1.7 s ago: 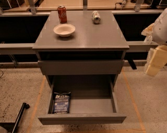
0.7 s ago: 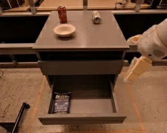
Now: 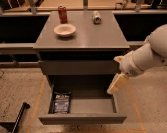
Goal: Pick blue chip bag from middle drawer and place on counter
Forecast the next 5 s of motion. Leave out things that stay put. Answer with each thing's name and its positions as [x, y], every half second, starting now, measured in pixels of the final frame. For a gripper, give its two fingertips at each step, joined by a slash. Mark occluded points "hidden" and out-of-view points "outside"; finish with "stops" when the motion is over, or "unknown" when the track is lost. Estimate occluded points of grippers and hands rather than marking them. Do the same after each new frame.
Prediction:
robot gripper: [109, 92]/[114, 59] [105, 95]/[110, 63] [101, 98]/[106, 67] [95, 105]/[101, 76] [89, 111]/[96, 85] [85, 115]/[92, 92] [79, 110]/[88, 90] [73, 105]/[82, 89] [69, 105]/[79, 92] [66, 107]/[76, 96] [64, 109]/[73, 99]

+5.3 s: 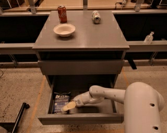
blue chip bag: [62, 103] [62, 104] [61, 104] [60, 105] [58, 107] [59, 103] [62, 98] [71, 88] [78, 77] [84, 66] [90, 56]
gray drawer: [82, 100] [82, 100] [82, 101] [82, 102] [82, 103] stops
robot gripper: [62, 110]/[71, 100] [60, 111]/[70, 100] [59, 111]/[69, 101] [59, 109]/[65, 104] [58, 108]/[60, 106] [59, 105]/[62, 102] [63, 100]/[65, 97] [73, 90]/[76, 86] [80, 79]/[83, 75] [86, 68]/[89, 64] [92, 57]/[95, 53]

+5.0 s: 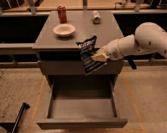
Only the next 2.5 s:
blue chip bag: [90, 56] [93, 47] [99, 36] [101, 29] [100, 24] [98, 29]
robot gripper: [92, 57]/[95, 53] [95, 49]/[98, 45] [100, 36]/[104, 32] [101, 29]/[105, 25] [101, 24]/[104, 21] [98, 27]/[102, 20]

